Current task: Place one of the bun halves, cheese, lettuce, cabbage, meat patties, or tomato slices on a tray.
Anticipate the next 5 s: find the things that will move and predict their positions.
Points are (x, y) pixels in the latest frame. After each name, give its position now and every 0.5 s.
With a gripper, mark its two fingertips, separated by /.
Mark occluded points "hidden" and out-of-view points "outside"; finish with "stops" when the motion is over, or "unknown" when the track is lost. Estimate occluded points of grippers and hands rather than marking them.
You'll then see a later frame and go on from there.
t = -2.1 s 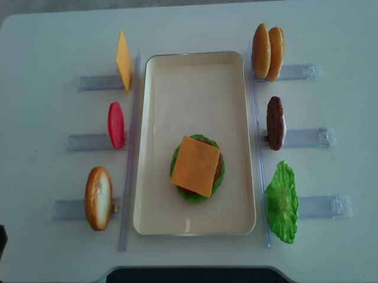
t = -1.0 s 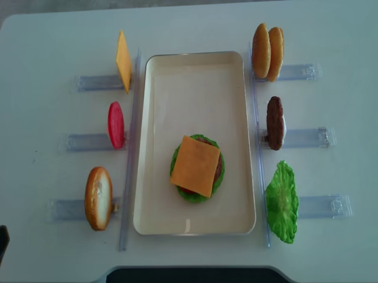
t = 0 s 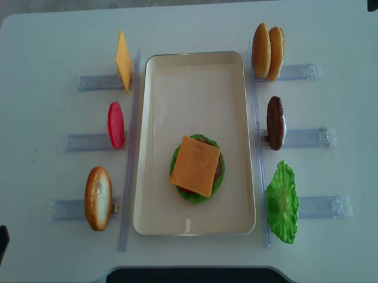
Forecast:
sesame top bun half: (262, 51) (262, 51) (262, 51) (262, 51) (262, 51) (262, 51) (262, 51) (262, 51) (263, 52) (282, 16) (305, 21)
right black gripper: (370, 11)/(377, 5) outside (256, 27)/(283, 20) (252, 27)/(282, 23) (252, 32)/(281, 30) (247, 45)/(274, 42) (246, 52)/(273, 50) (249, 54)/(272, 50) (255, 53)/(272, 48) (274, 15)/(295, 12) (296, 18)/(322, 15)

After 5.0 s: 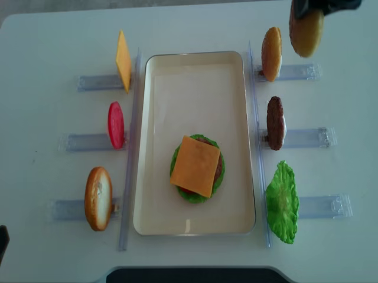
sesame top bun half: (307, 21) (325, 129) (282, 197) (195, 205) (182, 185) (193, 167) (197, 162) (199, 161) (201, 160) (204, 163) (204, 163)
right black gripper: (298, 18)/(324, 15) (313, 121)/(330, 127) (275, 198)/(291, 194) (191, 207)/(207, 201) (180, 183)/(193, 180) (192, 164)/(203, 164) (196, 160)/(207, 161) (198, 157)/(208, 161) (201, 154)/(211, 159) (227, 142)/(235, 150) (262, 130)/(269, 140)

